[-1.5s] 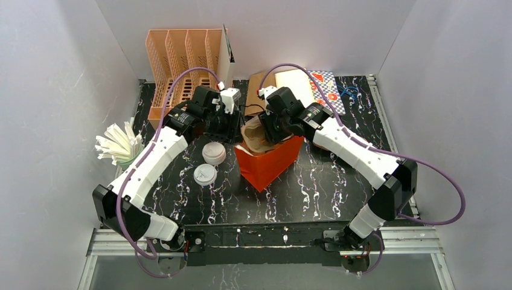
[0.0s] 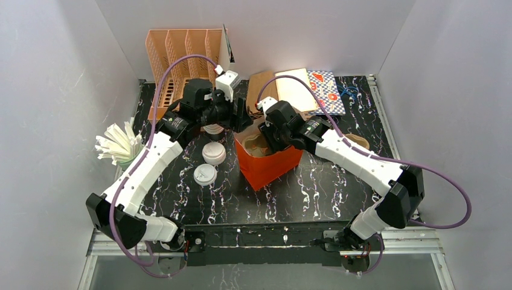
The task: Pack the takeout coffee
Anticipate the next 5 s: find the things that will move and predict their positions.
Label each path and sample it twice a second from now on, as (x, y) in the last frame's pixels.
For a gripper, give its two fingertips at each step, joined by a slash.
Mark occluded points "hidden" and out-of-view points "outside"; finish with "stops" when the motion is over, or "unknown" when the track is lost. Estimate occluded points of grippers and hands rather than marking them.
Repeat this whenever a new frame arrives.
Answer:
robot's left gripper: (238, 113)/(251, 121) (241, 104)/(249, 107) (246, 106)/(249, 106) (248, 104)/(249, 104) (245, 102)/(246, 102) (248, 100)/(249, 101) (249, 100)/(250, 100) (241, 101)/(253, 104) (227, 127)/(243, 129) (240, 145)/(256, 145) (239, 146)/(252, 144)
robot's right gripper: (269, 145)/(276, 140) (268, 144)/(276, 139) (269, 144)/(276, 139) (270, 151)/(277, 146) (272, 159)/(280, 154) (273, 162)/(280, 157) stops

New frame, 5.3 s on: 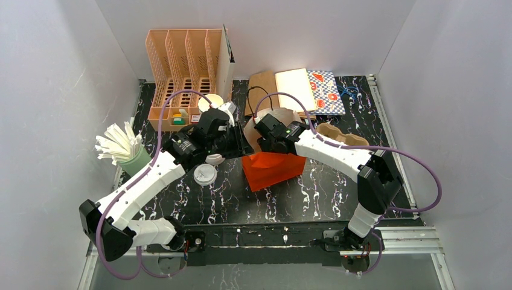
robot's right gripper: (271, 162)/(279, 159) (272, 163)/(280, 160) (273, 166)/(281, 163) (275, 173)/(283, 169) (274, 173)/(282, 170) (268, 167)/(287, 160) (271, 161)/(274, 160) (272, 171)/(272, 171) (271, 177)/(271, 177) (271, 177)/(271, 177) (263, 157)/(272, 152)

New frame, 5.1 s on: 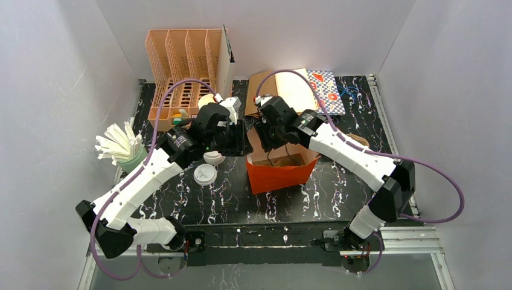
red paper bag: (280, 157) (283, 125) (285, 122) (283, 121) (281, 125) (280, 130) stops
brown pulp cup carrier: (279, 165) hidden hidden hidden hidden hidden hidden hidden (282, 139) stops
robot's left gripper: (243, 148)/(251, 149) (240, 141)/(255, 143) (243, 127)/(260, 130) (250, 120)/(260, 123) (257, 115)/(258, 116) (257, 125)/(257, 125) (251, 125)/(260, 126) (227, 117)/(244, 119) (191, 105)/(209, 106) (181, 100)/(207, 101) (190, 101)/(203, 100)
robot's right gripper: (263, 146)/(274, 141) (280, 132)/(295, 127) (277, 141)/(289, 136) (278, 133)/(290, 128) (288, 111)/(312, 105) (303, 103)/(327, 99) (308, 105)/(318, 105) (307, 99)/(308, 99) (298, 83)/(303, 83) (300, 73)/(311, 72) (273, 74)/(282, 72)

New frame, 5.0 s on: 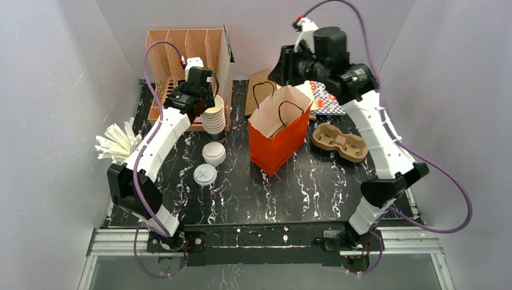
red paper bag: (279, 131) (279, 131) (279, 131) (279, 131) (279, 131) (279, 131) (279, 131) (279, 131) (277, 125) (269, 113) (267, 111)
green paper cup: (212, 108) (212, 108) (211, 107) (210, 102) (205, 96) (204, 112) (223, 160) (242, 184) (241, 185) (240, 183) (246, 181)
robot's left gripper: (191, 102)/(203, 101) (199, 105)/(200, 105) (197, 104)/(198, 104) (193, 100)/(195, 100) (190, 88)/(191, 88) (182, 98)/(184, 98) (210, 156)/(212, 156) (232, 176)/(233, 176) (230, 178)/(231, 178) (228, 174)/(229, 174) (232, 175)/(233, 175)
robot's right gripper: (268, 77)/(277, 75) (227, 98)/(233, 94) (212, 110)/(218, 105) (212, 124)/(218, 117) (213, 112)/(220, 103) (246, 103)/(258, 93) (289, 153)/(309, 144) (279, 183)/(297, 176) (264, 168)/(281, 160) (249, 149)/(265, 141) (262, 161)/(278, 152)

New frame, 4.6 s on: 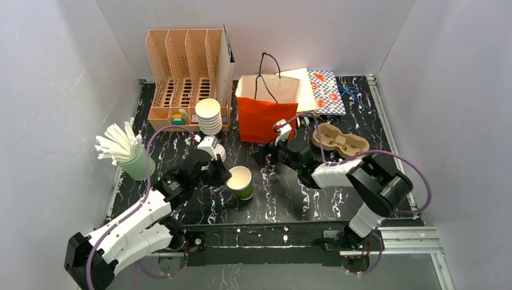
green paper cup: (240, 183) (248, 180) (252, 176) stops
white cup lid: hidden hidden hidden hidden hidden hidden (205, 175) (205, 175) (205, 174) (211, 173) (229, 169)
robot's left gripper: (228, 174)/(230, 174) (236, 175)/(237, 175) (240, 166)/(241, 166) (241, 162)/(246, 163) (212, 157)/(237, 158) (186, 168)/(210, 163) (188, 173)/(211, 168) (191, 178)/(213, 173) (194, 177)/(212, 172) (195, 175)/(213, 171) (214, 161)/(230, 157)
robot's right gripper: (251, 153)/(267, 144) (268, 167)/(284, 160) (280, 183)/(296, 178) (287, 178)/(306, 177) (290, 174)/(311, 175) (288, 172)/(309, 173) (287, 172)/(308, 171) (286, 172)/(306, 170) (285, 171)/(305, 169) (283, 173)/(302, 171) (280, 173)/(299, 172)

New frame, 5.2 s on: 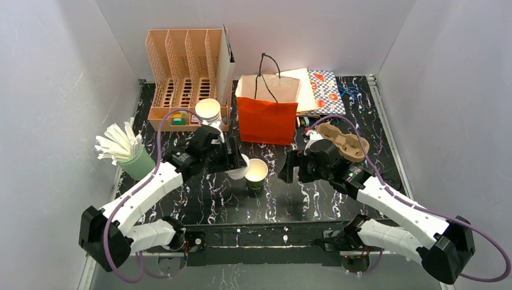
white cup lid: (238, 167) (252, 167) stops
robot's left gripper: (228, 167)/(244, 165) (240, 164)/(258, 166) (247, 161)/(266, 167) (241, 163)/(259, 170) (242, 163)/(261, 171) (244, 164)/(263, 172) (245, 163)/(264, 171) (244, 162)/(264, 171) (242, 162)/(263, 171) (243, 159)/(265, 168) (226, 155)/(241, 157)
robot's right gripper: (279, 174)/(298, 172) (279, 175)/(298, 173) (283, 168)/(302, 167) (283, 168)/(302, 167) (283, 168)/(302, 167) (283, 169)/(302, 168) (281, 170)/(301, 169) (280, 171)/(300, 170) (280, 172)/(299, 171) (280, 172)/(297, 171) (269, 164)/(276, 163)

